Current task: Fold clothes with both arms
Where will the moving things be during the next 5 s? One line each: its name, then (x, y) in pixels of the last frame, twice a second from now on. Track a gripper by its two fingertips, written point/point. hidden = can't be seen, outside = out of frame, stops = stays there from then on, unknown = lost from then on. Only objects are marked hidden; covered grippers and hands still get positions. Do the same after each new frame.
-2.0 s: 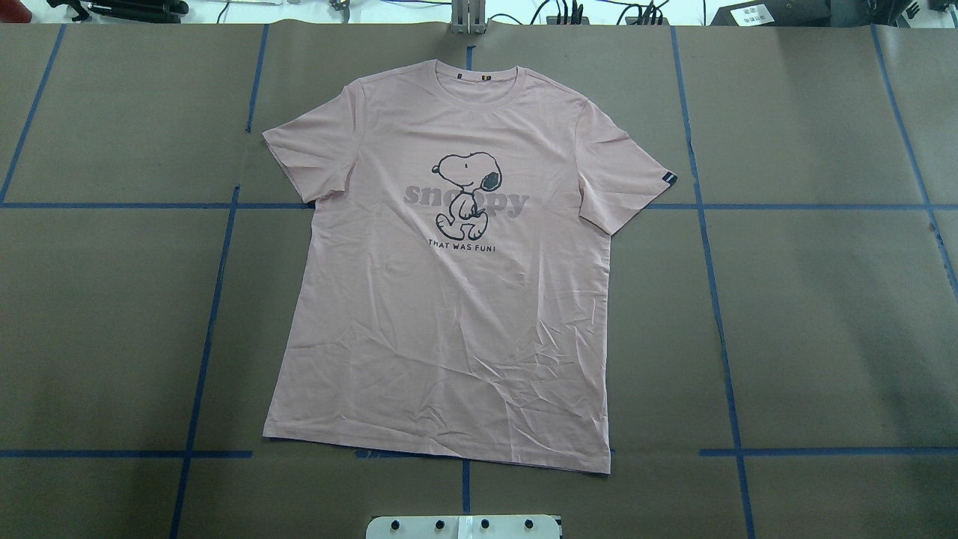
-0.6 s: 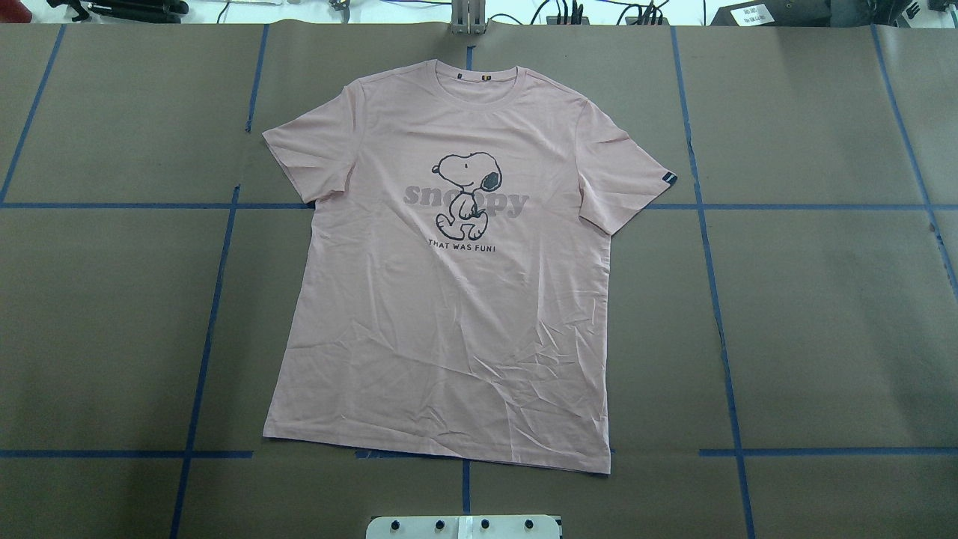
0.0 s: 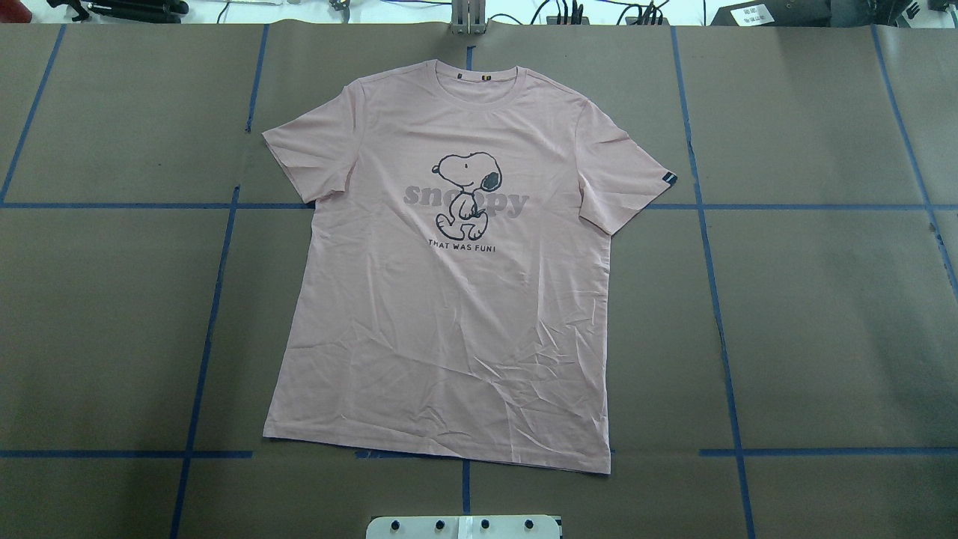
robot's right gripper: outside (849, 178)/(898, 172) (689, 161)/(738, 167) (648, 167)/(689, 181) (654, 165)/(690, 178) (653, 165)/(685, 176) (663, 170)/(667, 172) (624, 157)/(625, 158) (568, 139)/(569, 139) (538, 133)/(555, 140) (533, 141)/(582, 161)

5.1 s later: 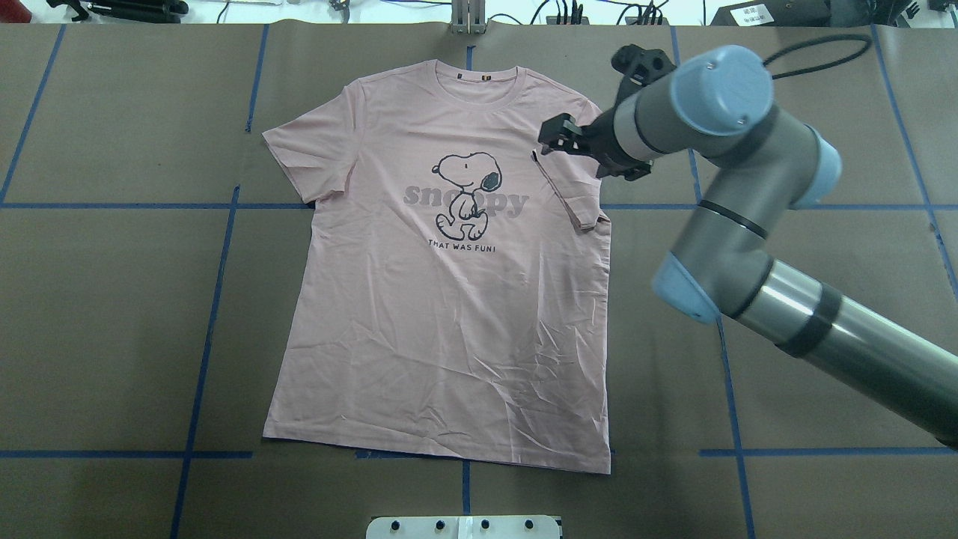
robot's left gripper: outside (47, 129)/(94, 143) (212, 132)/(255, 136) (249, 126)/(287, 130) (263, 130)/(290, 133) (292, 125)/(292, 125) (352, 135)/(353, 135) (386, 127)/(387, 127) (372, 163)/(393, 161) (321, 251)/(361, 237) (295, 294)/(334, 277)
robot's right gripper: (549, 150)/(598, 171) (629, 196)/(680, 218) (649, 210)/(700, 232) (648, 214)/(699, 235) (646, 214)/(697, 235) (646, 213)/(697, 234) (646, 213)/(698, 234) (642, 219)/(693, 240) (586, 281)/(638, 303) (557, 396)/(605, 423) (592, 449)/(634, 476)

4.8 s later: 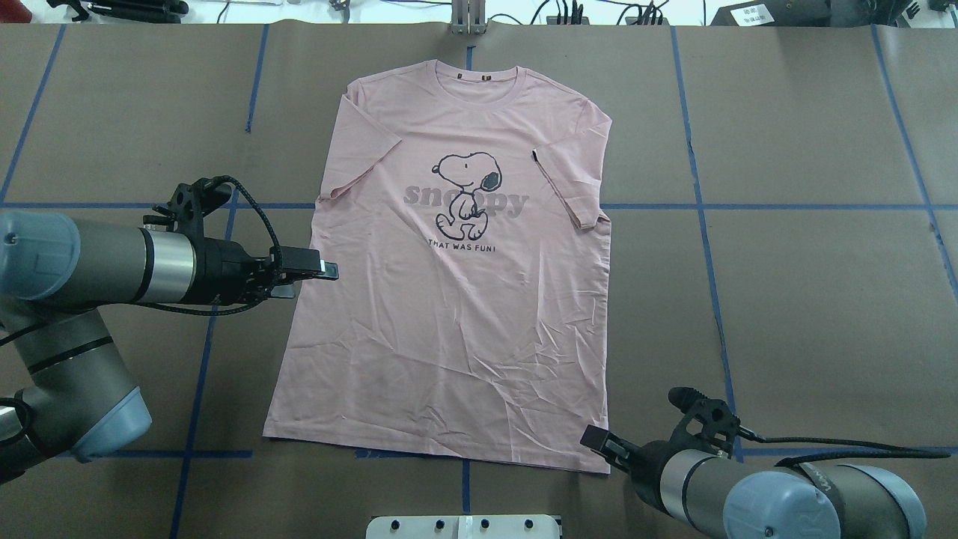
robot's left gripper: (298, 288)/(338, 271) (294, 295)/(333, 278) (293, 295)/(333, 278) (294, 296)/(333, 278) (291, 296)/(331, 279) (280, 308)/(321, 291) (266, 376)/(315, 350) (253, 421)/(300, 396) (253, 422)/(289, 403) (255, 423)/(287, 406) (261, 429)/(284, 417)
robot's right gripper: (585, 437)/(631, 464) (591, 454)/(628, 479) (588, 457)/(622, 480) (590, 458)/(620, 478) (601, 465)/(607, 470) (595, 462)/(595, 462) stops

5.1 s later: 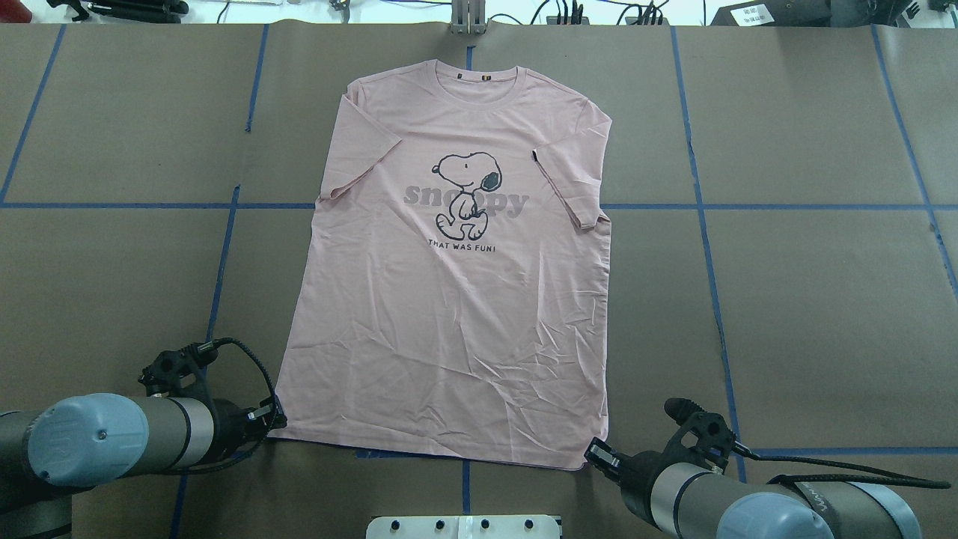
pink Snoopy T-shirt: (457, 273) (457, 273) (460, 275) (460, 313) (456, 285) (453, 250) (449, 220) (448, 201) stops
robot's left gripper: (262, 430)/(284, 418) (275, 428)/(276, 427) (290, 445)/(291, 444) (301, 513)/(302, 513) (317, 453)/(318, 452) (325, 284)/(326, 284) (292, 178)/(293, 178) (293, 138)/(294, 137) (299, 120)/(300, 119) (296, 124)/(302, 121) (287, 126)/(324, 104)
robot's right gripper: (595, 457)/(595, 457) (595, 457)/(596, 457) (604, 457)/(604, 457) (648, 466)/(649, 467) (618, 397)/(618, 398) (585, 237)/(585, 238) (583, 126)/(584, 127) (574, 82)/(574, 83) (573, 74)/(573, 75) (569, 91)/(573, 94) (552, 85)/(587, 108)

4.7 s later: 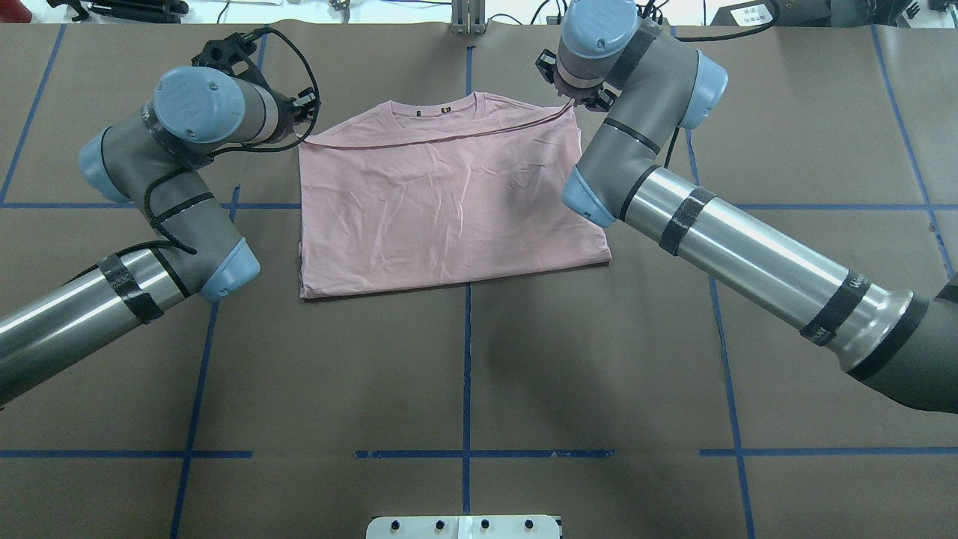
pink Snoopy T-shirt: (449, 198) (449, 198) (449, 198) (449, 198) (449, 198) (449, 198) (449, 198) (449, 198) (449, 199) (461, 218) (513, 296)
robot's left gripper: (293, 126)/(308, 118) (278, 130)/(322, 104) (284, 147)/(329, 119) (298, 142)/(341, 110) (299, 141)/(342, 109) (297, 139)/(340, 106) (297, 141)/(340, 107) (298, 141)/(340, 106) (299, 140)/(341, 104) (301, 141)/(341, 103) (303, 158)/(345, 121)
robot's right gripper: (565, 92)/(577, 101) (555, 98)/(597, 127) (577, 205)/(619, 238) (584, 244)/(620, 273) (590, 235)/(615, 256) (589, 233)/(614, 253) (589, 232)/(618, 256) (589, 238)/(617, 260) (598, 247)/(604, 252) (605, 268)/(606, 268) (644, 427)/(645, 428)

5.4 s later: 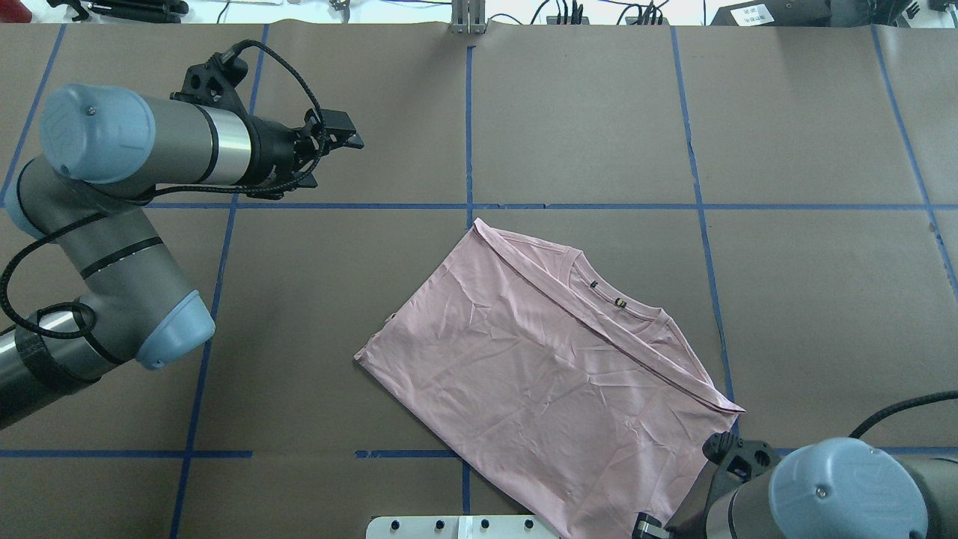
pink Snoopy T-shirt: (549, 382) (549, 382) (549, 382) (549, 382) (549, 382) (549, 382) (549, 382) (549, 382) (545, 376) (512, 350) (461, 296)
robot's left gripper: (317, 180)/(360, 145) (347, 280)/(397, 252) (347, 376)/(399, 353) (350, 376)/(397, 357) (346, 370)/(389, 353) (351, 368)/(389, 353) (353, 364)/(386, 351) (364, 351)/(374, 347) (364, 331)/(365, 331) (347, 258)/(348, 258) (340, 147)/(340, 147)
robot's right gripper: outside (614, 522)/outside (557, 381)/(612, 430) (549, 361)/(603, 410) (551, 358)/(604, 407) (553, 357)/(606, 406) (555, 358)/(608, 407) (555, 358)/(608, 406) (554, 358)/(607, 406) (557, 348)/(609, 397) (559, 335)/(610, 385)

